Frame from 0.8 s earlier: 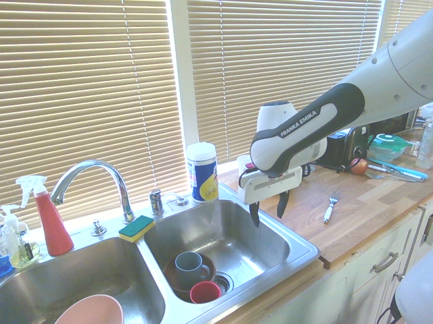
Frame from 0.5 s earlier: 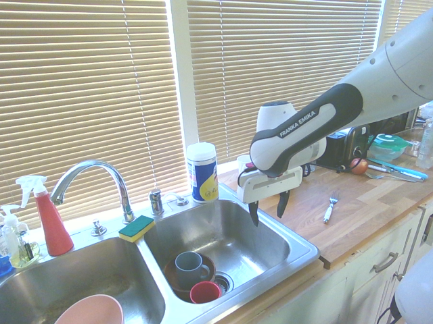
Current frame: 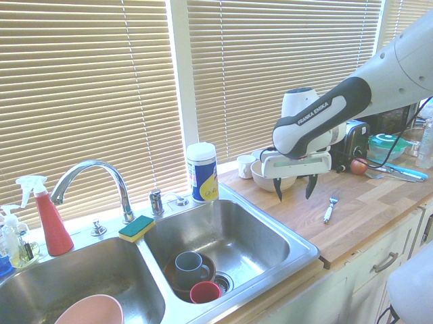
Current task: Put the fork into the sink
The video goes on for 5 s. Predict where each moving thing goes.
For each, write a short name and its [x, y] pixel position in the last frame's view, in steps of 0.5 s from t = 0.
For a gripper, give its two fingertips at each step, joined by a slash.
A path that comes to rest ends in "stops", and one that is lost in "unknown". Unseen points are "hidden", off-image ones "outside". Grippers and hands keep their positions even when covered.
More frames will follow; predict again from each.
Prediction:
silver fork: [331, 207] [331, 207] [331, 207] [331, 207] [332, 207] [332, 204] [316, 190] [277, 186] [243, 216] [225, 251] [220, 263]
robot gripper: [281, 201]/[307, 199] [303, 206]/[330, 207] [313, 213]/[339, 216] [318, 216]/[338, 219] [324, 217]/[335, 219] [328, 214]/[334, 215] [316, 199]/[322, 199] [281, 195]/[287, 194] [249, 224]/[255, 222] [230, 259]/[235, 255] [224, 271]/[229, 267]

